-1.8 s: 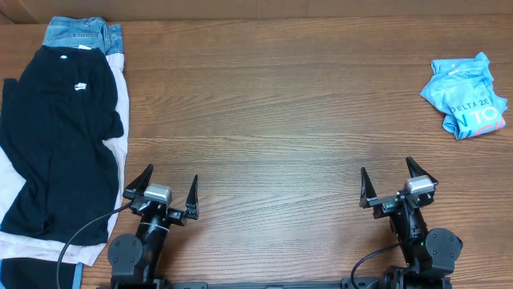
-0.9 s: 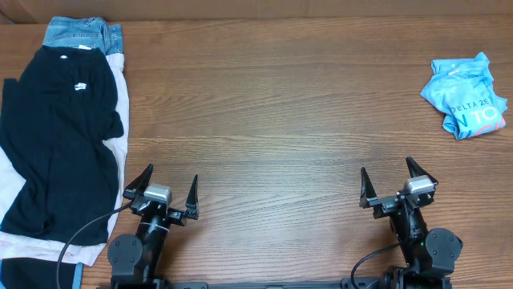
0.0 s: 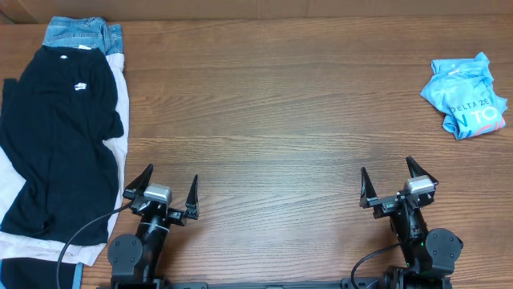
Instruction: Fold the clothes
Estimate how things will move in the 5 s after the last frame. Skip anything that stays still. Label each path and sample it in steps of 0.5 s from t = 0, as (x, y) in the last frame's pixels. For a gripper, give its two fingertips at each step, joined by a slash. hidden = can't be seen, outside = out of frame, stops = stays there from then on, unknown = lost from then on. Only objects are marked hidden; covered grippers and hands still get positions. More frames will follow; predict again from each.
black T-shirt: (63, 144) (63, 144) (63, 144) (63, 144) (63, 144) (63, 144) (63, 144) (64, 144) (112, 115) (188, 114) (216, 125)
robot's left gripper: (152, 166)/(194, 174) (152, 167)/(193, 173) (130, 157)/(176, 157) (140, 141)/(182, 137) (45, 123)/(82, 96) (11, 159)/(33, 127) (7, 180)/(24, 154) (26, 167)/(26, 167) (83, 41)/(83, 41) (251, 120)/(251, 120) (243, 150)/(247, 152)
robot's right gripper: (362, 170)/(405, 158) (366, 167)/(409, 159) (376, 155)/(418, 152) (374, 130)/(413, 132) (370, 134)/(406, 138) stops

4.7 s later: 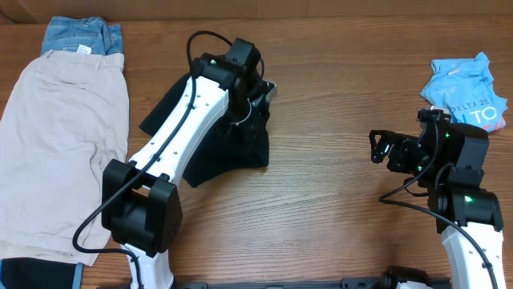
black T-shirt: (216, 126) (216, 124) (216, 121) (215, 123) (206, 134) (197, 145) (193, 148) stops
robot's left gripper: (254, 134)/(254, 134) (234, 135)/(239, 137) (173, 126)/(203, 117) (182, 140)/(210, 132) (209, 133)/(220, 131) (187, 162)/(189, 161) (178, 170)/(178, 170) (140, 181)/(140, 181) (133, 193)/(134, 193) (133, 189)/(134, 189) (133, 188)/(134, 187)
robot's right gripper: (370, 136)/(406, 140) (371, 130)/(408, 133) (338, 117)/(374, 115) (325, 121)/(360, 115) (325, 123)/(360, 117) (311, 106)/(343, 97) (275, 136)/(305, 123) (256, 155)/(285, 136) (214, 171)/(236, 145) (204, 178)/(222, 154) (217, 185)/(232, 167)

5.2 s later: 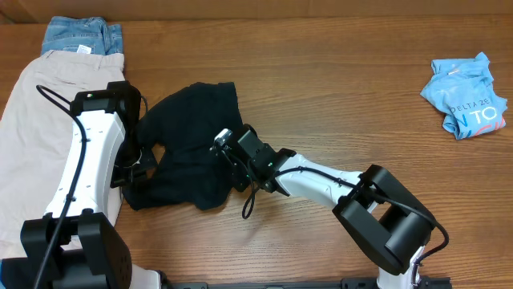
black T-shirt: (190, 147) (198, 140) (206, 132) (211, 128) (211, 130) (211, 130) (211, 130) (217, 127) (248, 110) (290, 82) (292, 86)
robot's left gripper: (133, 187)/(134, 187) (133, 164)/(133, 164) (127, 60)/(127, 60) (154, 108)/(156, 108) (141, 122)/(143, 121) (139, 122)/(141, 122) (139, 122)/(141, 122) (139, 122)/(141, 122) (128, 60)/(132, 58) (136, 98)/(146, 95) (161, 93)/(169, 91)
robot's right gripper: (227, 173)/(232, 167) (245, 140)/(246, 139) (378, 48)/(385, 48) (360, 81)/(375, 80) (267, 94)/(282, 90) (214, 102)/(234, 100) (221, 106)/(238, 108) (232, 114)/(232, 114) (296, 62)/(296, 62) (353, 79)/(353, 79) (337, 68)/(337, 68)

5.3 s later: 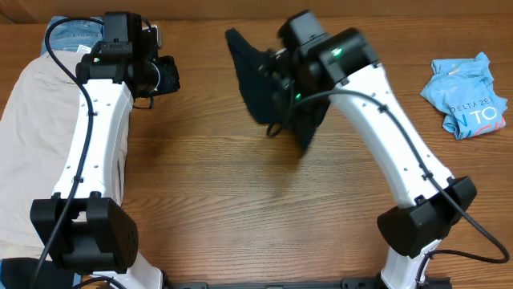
black T-shirt: (282, 92) (280, 106) (280, 110) (280, 113) (280, 115) (277, 101) (279, 97) (289, 136) stops
robot's left gripper: (165, 82)/(175, 79) (206, 58)/(215, 58) (253, 73)/(267, 74) (265, 104)/(282, 103) (277, 112)/(278, 112) (246, 42)/(246, 42) (214, 75)/(215, 75) (201, 119)/(216, 116) (234, 96)/(251, 95) (260, 114)/(276, 116) (265, 122)/(280, 124)
robot's right gripper: (286, 117)/(287, 117) (316, 121)/(317, 120) (300, 130)/(300, 130) (299, 130)/(299, 130) (299, 130)/(299, 130) (315, 92)/(315, 92) (364, 80)/(364, 80) (364, 106)/(364, 106) stops

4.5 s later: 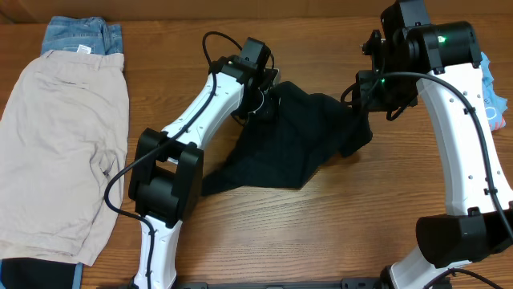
black T-shirt: (290, 139) (290, 139) (290, 139) (290, 138) (265, 112) (257, 94) (267, 95) (262, 104) (268, 48) (273, 58) (265, 82)
robot's left gripper: (260, 115)/(276, 116) (265, 124)/(280, 125) (271, 125)/(277, 125) (273, 118)/(274, 118) (209, 50)/(209, 50) (141, 20)/(141, 20) (95, 35)/(96, 35) (136, 9)/(137, 9) outside (148, 65)/(149, 65) (164, 112)/(164, 112)
robot's right gripper: (364, 107)/(364, 107) (364, 107)/(364, 107) (364, 107)/(364, 107) (364, 106)/(364, 106) (361, 88)/(362, 88) (364, 81)/(365, 81) (428, 71)/(428, 71) (369, 22)/(369, 22) outside (368, 67)/(370, 67) (363, 122)/(365, 121)

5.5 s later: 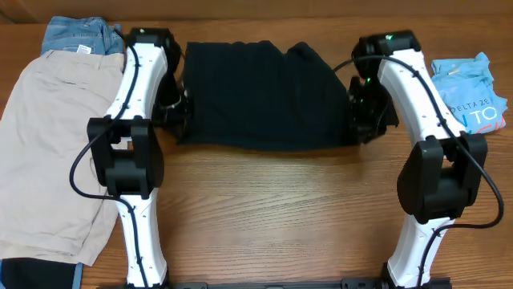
black T-shirt: (266, 99) (258, 115) (260, 116) (260, 119) (260, 121) (260, 123) (260, 123) (263, 125) (266, 127) (265, 131) (264, 132)
robot's left gripper: (180, 141)/(180, 141) (170, 176)/(170, 176) (156, 174)/(162, 174) (156, 173)/(161, 173) (157, 173)/(160, 173) (157, 165)/(160, 165) (165, 127)/(179, 124) (185, 143)/(199, 140) (184, 158)/(199, 156) (183, 166)/(198, 164) (181, 169)/(196, 168)
robot's right gripper: (360, 148)/(364, 148) (359, 177)/(363, 177) (350, 139)/(363, 141) (354, 154)/(355, 154) (362, 190)/(368, 190) (359, 179)/(368, 180) (360, 132)/(376, 137) (353, 135)/(365, 139) (365, 149)/(365, 149) (374, 150)/(382, 152) (360, 106)/(371, 109)

